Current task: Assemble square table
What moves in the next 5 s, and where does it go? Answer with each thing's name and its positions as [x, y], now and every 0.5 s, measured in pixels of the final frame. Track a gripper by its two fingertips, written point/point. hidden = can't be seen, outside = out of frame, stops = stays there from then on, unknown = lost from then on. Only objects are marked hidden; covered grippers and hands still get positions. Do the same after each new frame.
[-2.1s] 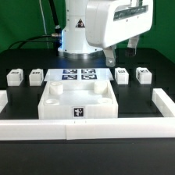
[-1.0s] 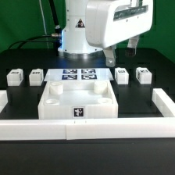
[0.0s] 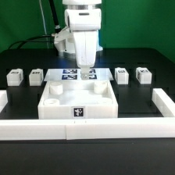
white square tabletop: [78, 99] [78, 99] [79, 99] [79, 100] [82, 100] [99, 103] [123, 106] [126, 106] stops
gripper: [84, 78]/[82, 70] [80, 86]/[79, 76] [75, 92]/[75, 84] [75, 88]/[75, 87] [75, 88]/[75, 87] [91, 91]/[91, 91] [116, 96]/[115, 95] [116, 96]/[115, 95] [117, 100]/[114, 91] [116, 101]/[114, 91] [120, 94]/[119, 84]

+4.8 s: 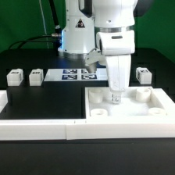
white table leg: [144, 75] [144, 75] [144, 75] [144, 75] [144, 75] [144, 75] [144, 75] [144, 75] [144, 75] [144, 75] [141, 49]
gripper: [117, 101]/[114, 90] [133, 83]/[138, 74] [142, 78]/[157, 71] [140, 75]/[161, 70] [140, 74]/[162, 71] [136, 73]/[158, 71] [134, 72]/[156, 70] [135, 76]/[156, 76] [141, 76]/[150, 76] [141, 76]/[150, 76] [135, 47]/[146, 46]

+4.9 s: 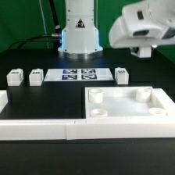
white table leg: [141, 50] [143, 47] [145, 49] [147, 53] [147, 60] [152, 66] [158, 78] [160, 87] [161, 91] [159, 93] [159, 93]
gripper: [137, 55]/[148, 54] [138, 48]/[148, 47] [140, 47]/[152, 46] [139, 53]/[152, 52] [140, 54]/[153, 53] [145, 59]/[159, 58] [150, 74]/[164, 73] [153, 82]/[167, 80] [153, 87]/[167, 85] [152, 89]/[166, 88] [145, 91]/[171, 87]

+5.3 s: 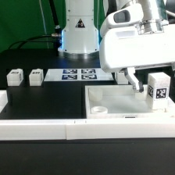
gripper: [143, 91]/[173, 87] [142, 91]/[173, 87] [138, 86]/[169, 81] [146, 88]/outside [143, 87]/[173, 81] [150, 86]/[169, 82] [151, 85]/[167, 85] [156, 84]/[169, 87] [160, 84]/[168, 89] [148, 83]/outside [144, 87]/outside

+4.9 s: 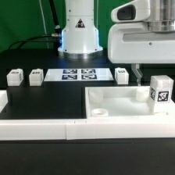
white table leg: [161, 96] [161, 96] [159, 96] [157, 96] [160, 96] [160, 97] [160, 97] [160, 97] [160, 97] [158, 97] [160, 97]
gripper: [146, 86]/outside [148, 88]/outside [153, 88]/[169, 87] [151, 87]/[165, 89] [155, 85]/[164, 90] [162, 85]/[168, 90] [149, 85]/outside [142, 90]/outside [151, 90]/[167, 90] [151, 89]/[164, 92] [155, 87]/[159, 92]

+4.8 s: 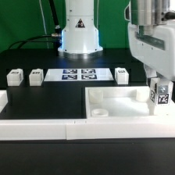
white table leg: [161, 97] [159, 97] [159, 97] [159, 97] [158, 97] [158, 97] [159, 97] [158, 97] stops
gripper: [154, 88]/[160, 93] [153, 86]/[162, 95] [143, 88]/[173, 94] [147, 90]/[173, 92] [152, 90]/[166, 93] [154, 88]/[161, 93] [159, 88]/[157, 94] [159, 87]/[158, 93] [166, 69]/[167, 79] [167, 61]/[168, 70] [166, 61]/[169, 70]

